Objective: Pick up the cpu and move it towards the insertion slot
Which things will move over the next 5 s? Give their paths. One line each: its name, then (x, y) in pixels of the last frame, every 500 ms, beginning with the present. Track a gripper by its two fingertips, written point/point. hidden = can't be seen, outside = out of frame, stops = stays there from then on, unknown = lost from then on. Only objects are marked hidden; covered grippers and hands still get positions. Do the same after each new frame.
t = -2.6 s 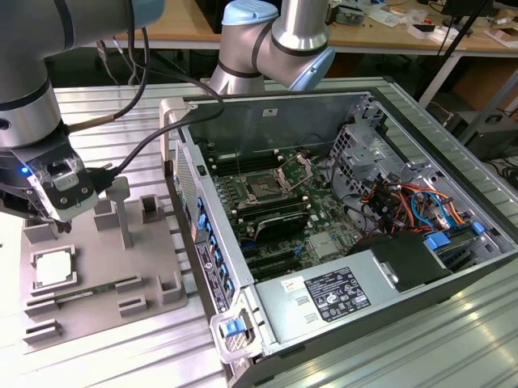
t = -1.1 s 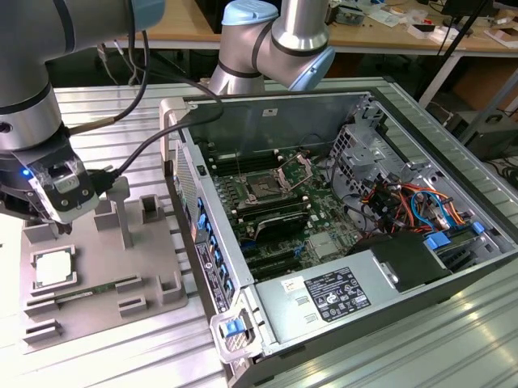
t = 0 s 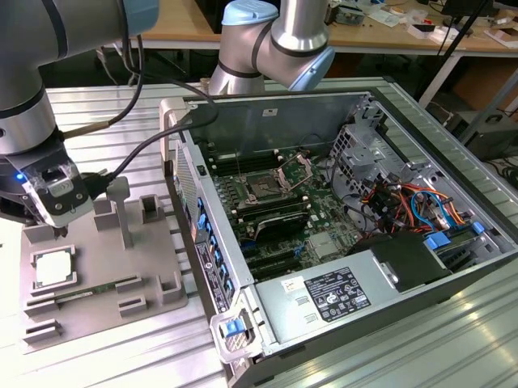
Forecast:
gripper: (62, 229)/(61, 229) (59, 231)/(58, 231) (58, 234)/(57, 234) (57, 237)/(57, 237) (57, 238)/(57, 239) (57, 240)/(56, 240) (57, 241)/(56, 241) (57, 242)/(56, 242) stops

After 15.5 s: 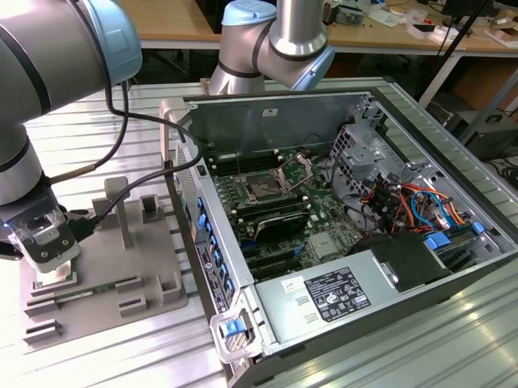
gripper: (52, 262)/(51, 262) (51, 262)/(51, 262) (51, 263)/(51, 263) (51, 263)/(51, 263) (50, 264)/(49, 264) (50, 264)/(49, 264) (51, 264)/(49, 265) (61, 262)/(39, 267) (69, 259)/(28, 268) (69, 259)/(28, 268) (74, 265)/(34, 274)

